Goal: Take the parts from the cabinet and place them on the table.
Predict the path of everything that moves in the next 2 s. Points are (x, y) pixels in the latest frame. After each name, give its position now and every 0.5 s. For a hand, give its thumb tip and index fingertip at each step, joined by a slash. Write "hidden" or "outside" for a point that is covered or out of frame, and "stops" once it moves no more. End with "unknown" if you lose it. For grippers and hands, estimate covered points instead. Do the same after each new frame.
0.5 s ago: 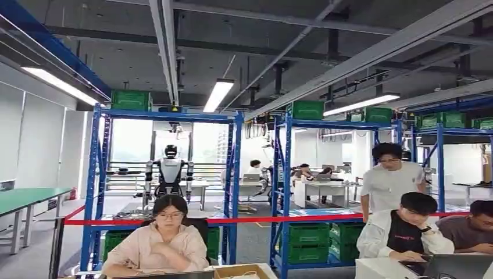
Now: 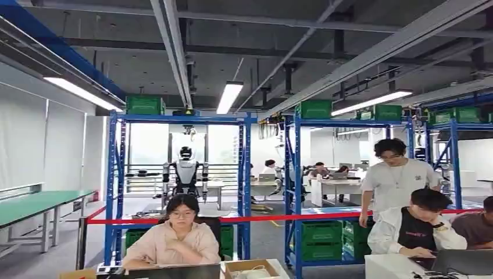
seated woman's right hand: (174, 240)/(166, 243) (190, 238)/(183, 241) (204, 234)/(198, 237) (216, 227)/(210, 230) (216, 222)/(209, 225)
seated woman's left hand: (149, 264)/(153, 267) (159, 261)/(157, 265) (170, 256)/(165, 260) (184, 247)/(180, 251) (184, 240)/(181, 244)
standing man's left hand: (366, 222)/(364, 227) (380, 246)/(379, 253) (391, 259)/(390, 268) (398, 257)/(395, 266) (387, 247)/(385, 255)
seated man's left hand: (429, 253)/(436, 257) (436, 253)/(443, 257) (442, 252)/(448, 257) (446, 250)/(451, 255) (430, 241)/(435, 245)
seated man's right hand: (433, 220)/(435, 213) (444, 219)/(447, 213) (453, 219)/(456, 212) (458, 220)/(461, 213) (443, 212)/(446, 205)

